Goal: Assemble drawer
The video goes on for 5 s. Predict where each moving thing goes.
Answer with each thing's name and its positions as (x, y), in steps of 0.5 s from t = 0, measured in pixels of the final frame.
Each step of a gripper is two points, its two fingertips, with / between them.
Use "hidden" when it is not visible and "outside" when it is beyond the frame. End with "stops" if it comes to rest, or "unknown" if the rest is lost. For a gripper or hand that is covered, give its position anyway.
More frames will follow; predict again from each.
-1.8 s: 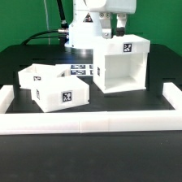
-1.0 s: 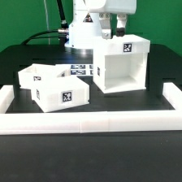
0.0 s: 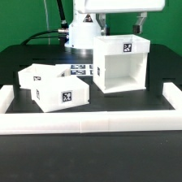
large white drawer housing: (121, 63) (121, 63) (121, 63) (121, 63) (120, 63) (119, 63) (120, 66) (121, 71) (123, 76) (127, 76) (131, 76)
gripper: (107, 35)/(132, 33) (122, 33)/(148, 30) (125, 34)/(151, 32) (125, 43)/(149, 40) (130, 46)/(146, 44) (137, 45)/(138, 45) (137, 45)/(138, 45) (139, 50)/(141, 50) (144, 55)/(146, 55) (156, 57)/(158, 56) (159, 54)/(161, 54)

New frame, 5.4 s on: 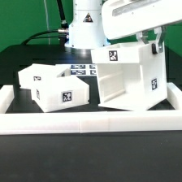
large white drawer housing: (131, 76) (137, 74) (144, 76) (154, 80) (155, 81) stops
gripper: (154, 53)/(156, 53) (156, 51)/(158, 50) (152, 54)/(153, 54) (166, 57)/(167, 57) (168, 57)/(169, 57) (157, 55)/(173, 48) (128, 37)/(156, 25) (123, 36)/(154, 25) (104, 36)/(139, 30) (99, 39)/(129, 35) (72, 47)/(100, 44)

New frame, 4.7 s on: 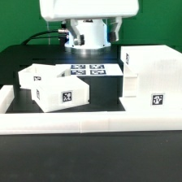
white drawer with knob: (60, 93) (60, 93) (60, 93) (60, 93) (60, 93) (60, 93) (60, 93) (61, 93) (62, 94) (67, 92) (74, 91)
gripper: (85, 43)/(113, 40) (74, 48)/(101, 44) (73, 60)/(99, 55) (67, 73)/(91, 67) (66, 81)/(90, 75) (63, 89)/(87, 83) (65, 93)/(85, 88) (74, 90)/(78, 89) (75, 90)/(77, 90) (81, 86)/(82, 86) (82, 86)/(83, 86)

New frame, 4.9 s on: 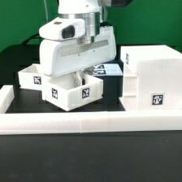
white drawer with knob: (72, 90) (84, 91) (89, 93) (105, 96) (103, 98) (101, 99) (97, 98) (98, 97) (104, 97) (113, 97) (114, 98)
gripper: (82, 86)/(83, 86) (84, 86)/(85, 85) (84, 87)/(84, 86) (95, 91)/(95, 90) (93, 91)/(93, 90) (94, 92)/(94, 91) (84, 92)/(84, 91) (90, 92)/(90, 92) (91, 93)/(91, 92) (98, 93)/(98, 93) (99, 95)/(99, 94)

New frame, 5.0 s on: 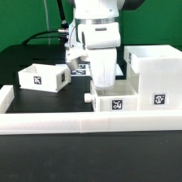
white drawer with knob: (114, 98) (114, 98) (117, 99) (118, 100) (119, 100) (121, 100) stops
gripper: (99, 95)/(99, 94) (99, 95)/(99, 94) (103, 94)/(103, 94) (106, 95)/(106, 94) (108, 95)/(108, 94) (108, 95)/(108, 94) (108, 86)/(107, 78) (90, 76)/(88, 67) (69, 91)/(69, 81) (75, 105)/(75, 93) (84, 108)/(82, 94)

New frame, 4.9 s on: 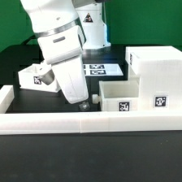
white drawer with knob: (121, 100) (124, 100) (128, 100) (137, 100) (150, 99) stops
gripper: (85, 108)/(82, 94) (88, 108)/(85, 95) (103, 110)/(99, 96) (112, 109)/(108, 96) (127, 109)/(120, 95) (120, 109)/(114, 96) (82, 99)/(82, 87) (68, 82)/(72, 72) (59, 84)/(71, 73) (49, 75)/(73, 66) (49, 74)/(76, 66)

